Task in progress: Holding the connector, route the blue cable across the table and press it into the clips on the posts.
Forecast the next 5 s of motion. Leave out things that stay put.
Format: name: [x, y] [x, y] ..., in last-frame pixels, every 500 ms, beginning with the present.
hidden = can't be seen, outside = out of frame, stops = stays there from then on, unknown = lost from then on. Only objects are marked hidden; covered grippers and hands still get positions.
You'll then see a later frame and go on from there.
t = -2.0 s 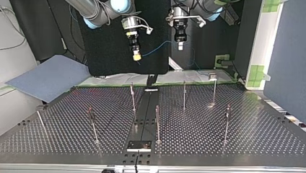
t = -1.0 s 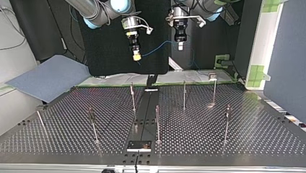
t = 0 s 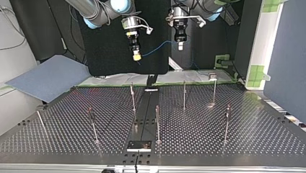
blue cable with connector: [176, 54] [176, 54] [176, 54] [176, 54] [176, 54] [176, 55] [178, 55] [181, 56] [186, 58] [194, 60] [197, 66]
robot's left gripper: [180, 49] [180, 49] [180, 49] [180, 49] [181, 49] [185, 50] [184, 51] [189, 55] [200, 56] [211, 59] [216, 69]
robot's right gripper: [138, 57] [138, 57] [138, 57] [138, 57] [138, 57] [138, 53] [138, 54] [147, 62] [157, 71] [162, 77] [167, 84]

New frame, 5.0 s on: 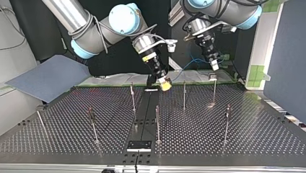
blue cable with connector: [197, 66] [200, 75] [205, 85] [208, 91] [210, 94] [212, 97] [211, 98] [211, 99] [209, 100] [208, 103] [209, 104]
robot's left gripper: [216, 69] [228, 81] [242, 94] [248, 105] [253, 110] [255, 116] [255, 120] [250, 124] [248, 125] [249, 126] [251, 126]
robot's right gripper: [167, 84] [171, 94] [176, 98] [180, 105] [181, 108] [184, 111] [179, 117] [178, 117] [175, 122] [165, 127] [171, 130]

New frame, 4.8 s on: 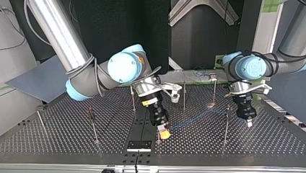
blue cable with connector: [208, 105] [211, 103] [211, 101] [210, 99] stops
robot's left gripper: [251, 126] [252, 122] [246, 112] [236, 99] [237, 95] [233, 95] [225, 96] [223, 106] [221, 112] [215, 117] [216, 117]
robot's right gripper: [166, 131] [176, 124] [181, 116] [180, 116] [178, 114] [175, 114] stops

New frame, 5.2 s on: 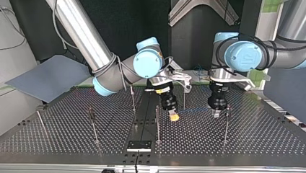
blue cable with connector: [208, 98] [207, 96] [206, 92] [206, 89] [205, 87] [204, 86] [203, 86] [203, 87] [202, 88] [201, 90] [199, 91]
robot's left gripper: [216, 116] [214, 105] [211, 95] [206, 86] [202, 83] [198, 81] [196, 81] [198, 87] [197, 87] [198, 94] [198, 97]
robot's right gripper: [175, 114] [175, 112] [173, 100] [171, 88] [173, 83] [170, 80] [167, 80] [166, 85] [166, 85] [163, 87] [159, 87]

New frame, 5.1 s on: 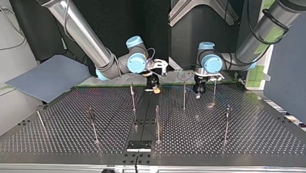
robot's left gripper: [198, 98] [197, 95] [197, 88] [192, 83] [187, 72] [174, 75] [171, 83] [169, 89] [169, 91] [170, 90] [171, 89]
robot's right gripper: [157, 88] [155, 91] [154, 92] [154, 92] [153, 91] [151, 93] stops

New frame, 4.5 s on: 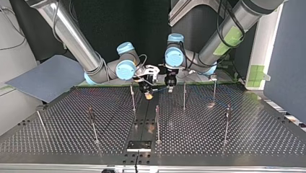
blue cable with connector: [195, 90] [194, 91] [193, 92] [192, 93] [190, 96] [189, 98] [187, 101] [186, 103] [185, 104] [184, 103] [183, 102]
robot's left gripper: [170, 90] [171, 89] [169, 92] [171, 98] [175, 106] [172, 111] [177, 120] [176, 122] [176, 116] [167, 105] [167, 101]
robot's right gripper: [150, 93] [150, 94] [146, 100] [140, 105] [136, 108] [134, 109] [130, 115] [125, 118] [122, 119] [118, 121] [116, 121]

